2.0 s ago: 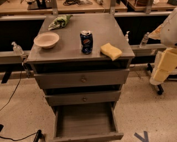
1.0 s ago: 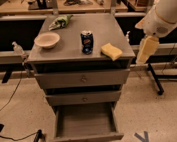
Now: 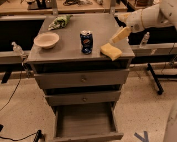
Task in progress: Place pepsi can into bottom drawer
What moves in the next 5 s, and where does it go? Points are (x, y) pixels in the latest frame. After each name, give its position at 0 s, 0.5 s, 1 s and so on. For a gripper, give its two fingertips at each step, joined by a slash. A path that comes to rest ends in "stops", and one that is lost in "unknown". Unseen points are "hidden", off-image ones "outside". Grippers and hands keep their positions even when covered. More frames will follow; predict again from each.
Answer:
blue pepsi can: (87, 42) (87, 42) (87, 42) (86, 42) (86, 41) (88, 39) (93, 32) (104, 29) (104, 31) (104, 22) (104, 17)
robot gripper with yellow fingers: (111, 42)/(112, 39) (99, 39)/(100, 35) (90, 41)/(93, 35) (85, 46)/(88, 37) (81, 49)/(84, 38) (84, 43)/(85, 36) (90, 38)/(91, 29) (100, 36)/(101, 26) (100, 38)/(101, 28) (98, 30)/(100, 19) (97, 26)/(100, 15)

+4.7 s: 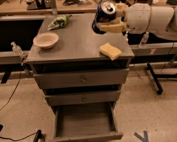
blue pepsi can: (104, 17) (105, 16) (103, 37) (102, 61) (102, 71) (103, 82) (106, 99) (108, 112) (109, 115) (110, 118) (111, 122)
robot gripper with yellow fingers: (98, 27)/(100, 15) (97, 26)/(100, 14) (97, 46)/(100, 34) (97, 68)/(100, 56) (98, 79)/(100, 67) (99, 89)/(101, 77) (103, 106)/(103, 94) (107, 118)/(106, 107) (107, 120)/(106, 110) (107, 123)/(108, 114) (108, 126)/(109, 118)

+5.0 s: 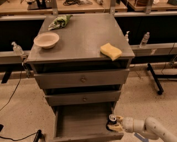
blue pepsi can: (111, 122) (103, 116) (96, 114) (91, 114) (90, 115) (90, 117) (87, 120) (86, 122) (86, 123) (87, 123) (88, 123)
robot gripper with yellow fingers: (108, 126)/(109, 118) (99, 120)/(100, 112) (93, 117)/(94, 110) (89, 118)/(89, 110) (88, 120)/(88, 112) (87, 122)/(87, 113) (85, 125)/(85, 117) (84, 127)/(84, 119) (85, 129)/(84, 117) (85, 131)/(85, 115) (86, 134)/(86, 113)

